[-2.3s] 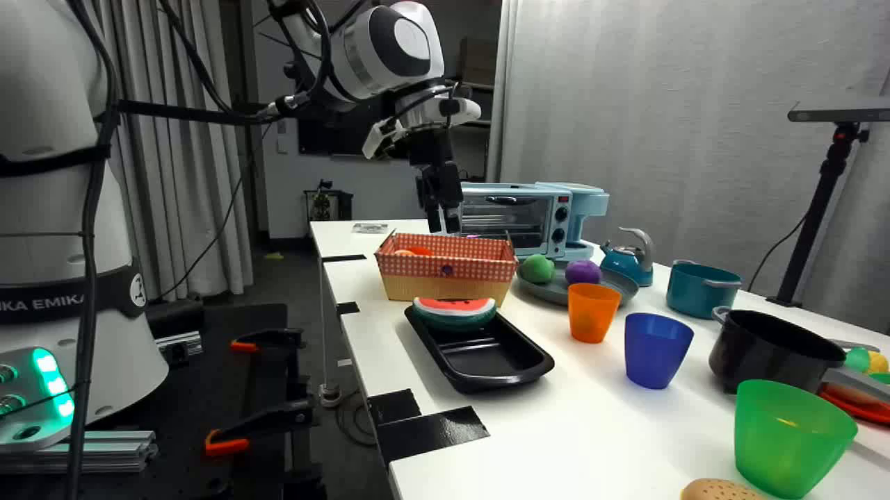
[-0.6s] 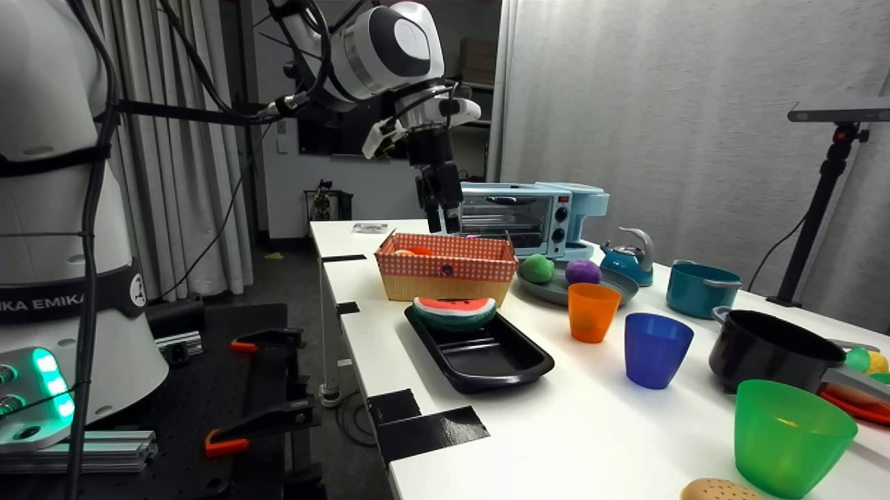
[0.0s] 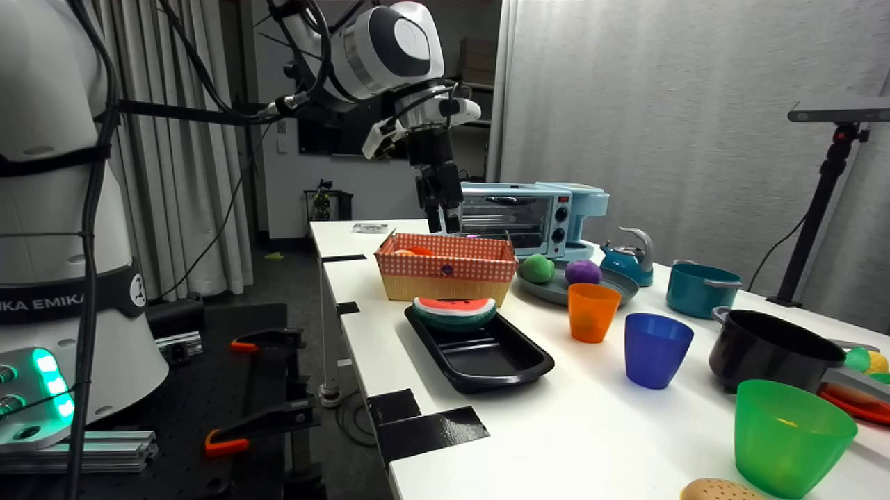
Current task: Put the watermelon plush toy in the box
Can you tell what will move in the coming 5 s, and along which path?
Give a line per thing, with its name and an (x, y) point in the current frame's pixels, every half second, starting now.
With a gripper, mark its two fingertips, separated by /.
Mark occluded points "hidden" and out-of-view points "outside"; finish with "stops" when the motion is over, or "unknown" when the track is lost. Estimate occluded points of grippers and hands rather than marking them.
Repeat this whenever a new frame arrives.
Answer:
gripper: (453, 231)/(437, 231) (453, 231)/(437, 231) (453, 231)/(437, 231) (453, 231)/(437, 231) (453, 231)/(437, 231) (453, 231)/(437, 231) (450, 239)/(436, 235) (454, 258)/(443, 251) (455, 288)/(446, 276) (454, 312)/(448, 298) (456, 319)/(453, 311)

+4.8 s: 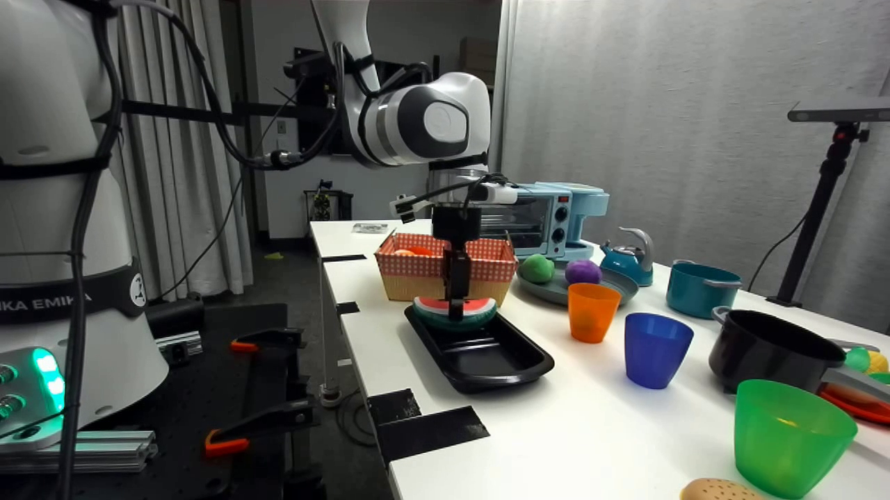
watermelon slice plush toy: (455, 314) (460, 311) (473, 283) (470, 255) (468, 227) (464, 206) (456, 215) (450, 231) (449, 260) stops
gripper: (455, 319)/(450, 308) (457, 316)/(456, 313) (473, 286)/(472, 285) (494, 226)/(492, 225) (483, 204)/(482, 203) (465, 208)/(463, 208) (458, 213)/(454, 212) (463, 213)/(446, 209) (467, 212)/(443, 205) (467, 215)/(443, 209) (466, 221)/(444, 214)

